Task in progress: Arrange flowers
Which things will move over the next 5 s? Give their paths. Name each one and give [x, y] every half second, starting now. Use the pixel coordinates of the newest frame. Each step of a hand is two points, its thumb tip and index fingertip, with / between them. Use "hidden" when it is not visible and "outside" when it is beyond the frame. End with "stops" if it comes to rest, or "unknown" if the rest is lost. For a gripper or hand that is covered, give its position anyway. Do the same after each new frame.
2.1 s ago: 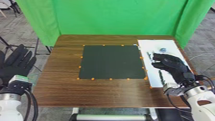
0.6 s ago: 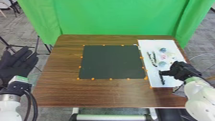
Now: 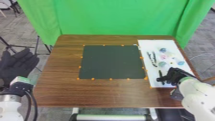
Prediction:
single dark green leafy stem: [162, 77] [162, 77] [155, 76] [161, 77] [136, 71] [112, 65] [97, 66] [94, 70] [94, 71] stops
left hand: [6, 52]/[28, 49] [8, 52]/[30, 50] [10, 53]/[31, 50] [8, 53]/[29, 50] [7, 56]/[26, 51] [8, 57]/[25, 52] [15, 55]/[31, 51] [18, 53]/[34, 49] [14, 55]/[31, 51] [18, 54]/[35, 51] [20, 54]/[36, 51]
right hand: [157, 80]/[167, 75] [157, 82]/[162, 78] [157, 81]/[157, 77] [159, 82]/[161, 78] [134, 74]/[136, 70] [110, 68]/[112, 64] [96, 70]/[97, 65] [94, 75]/[94, 70] [94, 78]/[94, 72] [93, 79]/[93, 72] [94, 77]/[92, 69]

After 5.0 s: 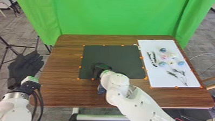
branched green sprig: [178, 76] hidden hidden [178, 76] [178, 76] [177, 70] [151, 57] [118, 60] [108, 66] [109, 68] [109, 70]
left hand: [20, 54]/[36, 51] [18, 57]/[34, 53] [16, 58]/[33, 54] [15, 57]/[33, 53] [18, 56]/[36, 52] [22, 55]/[40, 51] [23, 56]/[41, 52] [26, 55]/[43, 52] [29, 55]/[45, 52] [29, 56]/[46, 52] [30, 56]/[47, 53]
right hand: [94, 77]/[92, 69] [116, 66]/[121, 58] [143, 59]/[154, 52] [174, 71]/[184, 65] [179, 78]/[185, 74] [179, 73]/[183, 70] [155, 60]/[159, 56] [122, 61]/[125, 57] [110, 67]/[112, 63] [110, 71]/[111, 66] [111, 75]/[111, 70]

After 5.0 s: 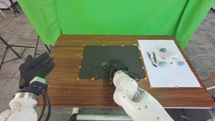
forked dark green stem: [152, 59] [152, 59] [152, 59] [152, 59] [152, 59] [152, 59] [150, 59] [149, 59] [142, 59] [130, 66] [126, 70]
left hand: [30, 56]/[47, 53] [31, 56]/[46, 53] [27, 58]/[43, 55] [23, 58]/[40, 54] [21, 56]/[39, 53] [21, 56]/[39, 52] [19, 57]/[38, 53] [18, 58]/[36, 54] [18, 58]/[36, 54] [21, 57]/[38, 53] [22, 57]/[39, 54]
right hand: [111, 75]/[111, 70] [110, 74]/[111, 69] [114, 65]/[121, 57] [135, 57]/[143, 50] [147, 58]/[154, 52] [147, 61]/[151, 55] [146, 62]/[150, 57] [146, 63]/[149, 58] [140, 63]/[143, 58] [131, 70]/[133, 66] [128, 74]/[130, 70]

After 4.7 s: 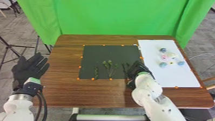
light blue flower: [163, 64] [163, 64] [163, 64] [163, 64] [163, 64] [163, 64] hidden hidden hidden [88, 65] hidden
left hand: [22, 57]/[39, 53] [22, 57]/[40, 54] [23, 58]/[39, 55] [21, 58]/[38, 54] [25, 58]/[43, 54] [30, 57]/[47, 53] [30, 56]/[47, 53] [15, 55]/[36, 50] [20, 52]/[39, 47] [24, 49]/[41, 46] [25, 49]/[41, 46]
right hand: [127, 74]/[130, 70] [128, 74]/[130, 70] [127, 71]/[131, 68] [138, 65]/[147, 59] [157, 71]/[159, 62] [161, 70]/[161, 62] [163, 69]/[164, 64] [140, 56]/[142, 51] [111, 61]/[111, 56] [88, 65]/[86, 59] [90, 67]/[87, 61]

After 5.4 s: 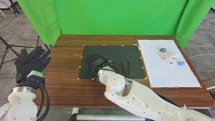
white flower with dark centre: [172, 63] [172, 63] hidden hidden hidden [172, 63] [172, 63] [172, 63] [167, 62] [118, 52] [102, 53]
left hand: [24, 50]/[40, 46] [24, 51]/[40, 47] [22, 50]/[39, 46] [19, 49]/[38, 45] [19, 47]/[39, 43] [19, 45]/[40, 40] [16, 45]/[39, 41] [16, 48]/[38, 43] [14, 49]/[37, 44] [13, 51]/[37, 48] [19, 50]/[42, 47]
right hand: [91, 68]/[88, 62] [92, 68]/[88, 60] [119, 61]/[118, 53] [153, 52]/[155, 44] [162, 59]/[164, 52] [172, 65]/[173, 59] [170, 67]/[170, 62] [171, 68]/[171, 62] [166, 65]/[167, 59] [119, 55]/[118, 49] [103, 55]/[101, 49]

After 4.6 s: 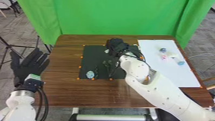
white flower with dark centre: [107, 51] [100, 53] [96, 56] [95, 58] [95, 59] [96, 60] [96, 61] stops
left hand: [12, 52]/[38, 48] [21, 50]/[43, 47] [26, 47]/[47, 44] [26, 47]/[45, 43] [26, 47]/[45, 43] [26, 47]/[45, 44] [26, 47]/[45, 44] [26, 48]/[45, 44] [23, 49]/[43, 45] [20, 50]/[41, 45] [20, 50]/[40, 46]
right hand: [109, 54]/[107, 47] [102, 55]/[100, 49] [97, 58]/[95, 52] [97, 61]/[95, 55] [97, 62]/[95, 55] [97, 62]/[96, 56] [98, 64]/[97, 57] [103, 61]/[101, 53] [130, 60]/[132, 52] [163, 61]/[169, 52] [176, 65]/[183, 56]

